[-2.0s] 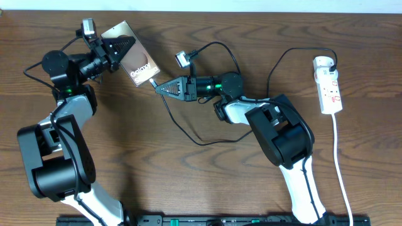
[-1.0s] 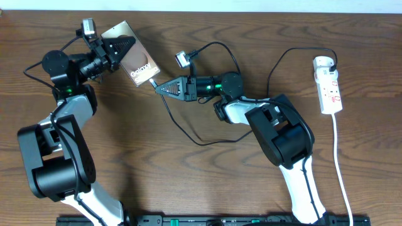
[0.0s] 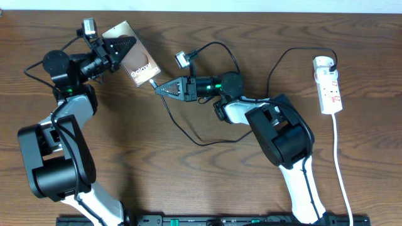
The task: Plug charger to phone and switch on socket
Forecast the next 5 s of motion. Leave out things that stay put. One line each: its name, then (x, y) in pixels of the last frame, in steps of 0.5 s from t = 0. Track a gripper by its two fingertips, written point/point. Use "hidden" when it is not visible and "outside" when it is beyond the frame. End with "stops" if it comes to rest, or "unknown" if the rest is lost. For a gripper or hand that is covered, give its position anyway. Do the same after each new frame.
Galaxy smartphone: (131, 53) (131, 53) (131, 53) (134, 51) (136, 53) (138, 58) (138, 60) (138, 60) (144, 67) (134, 66) (142, 86)
robot's left gripper: (134, 40)/(134, 39) (134, 40)/(134, 39) (134, 39)/(134, 39) (137, 38)/(137, 37) (139, 40)/(139, 39) (142, 45)/(142, 45) (143, 47)/(143, 47) (143, 46)/(143, 46) (149, 53)/(149, 53) (139, 52)/(139, 52) (144, 78)/(144, 77)
robot's right gripper: (158, 90)/(158, 90) (158, 90)/(158, 90) (158, 90)/(158, 90) (156, 89)/(156, 89) (156, 92)/(156, 92) (156, 97)/(156, 97) (157, 98)/(157, 98) (158, 96)/(158, 96) (164, 77)/(160, 77) (166, 76)/(162, 78) (178, 75)/(174, 76)

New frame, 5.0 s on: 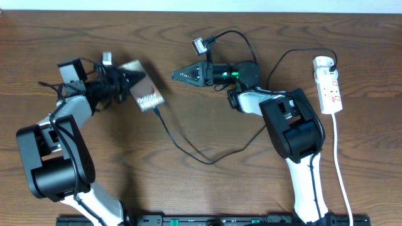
Galaxy smartphone: (142, 86) (141, 96) (141, 105) (141, 113) stops
black charging cable: (258, 134) (259, 137) (261, 139) (263, 142) stops
robot's left gripper: (144, 78)/(144, 77) (135, 103)/(136, 103) (131, 109)/(136, 103) (129, 114)/(140, 101) (128, 123)/(140, 108) (113, 115)/(131, 99) (105, 111)/(126, 96) (105, 113)/(127, 97) stops
robot's right gripper: (178, 75)/(174, 76) (184, 78)/(181, 79) (184, 78)/(181, 79) (184, 79)/(181, 80) (184, 79)/(181, 80) (202, 67)/(199, 72) (204, 53)/(202, 65) (206, 70)/(219, 83) (291, 60)/(321, 71) (332, 73)/(360, 86) (327, 66)/(354, 75)

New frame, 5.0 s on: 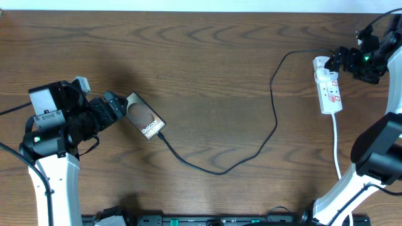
robot's right gripper: (327, 66)/(354, 75) (324, 76)/(349, 86) (317, 79)/(340, 89) (316, 75)/(338, 83) (311, 72)/(334, 79) (311, 73)/(334, 81) (310, 75)/(333, 83) (309, 75)/(333, 83) (338, 56)/(369, 68) (356, 49)/(394, 63) (356, 49)/(394, 64)

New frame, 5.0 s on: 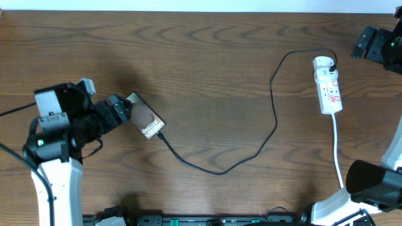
robot's left gripper: (108, 118)/(131, 104) (99, 119)/(131, 116) (92, 124)/(121, 119) (98, 132)/(126, 125) stops
robot's right gripper: (356, 49)/(394, 64) (356, 49)/(394, 64) (356, 49)/(394, 64) (356, 49)/(394, 64) (356, 49)/(394, 64) (359, 30)/(398, 45) (305, 54)/(350, 49) (287, 120)/(323, 116) (282, 131)/(315, 128) stops

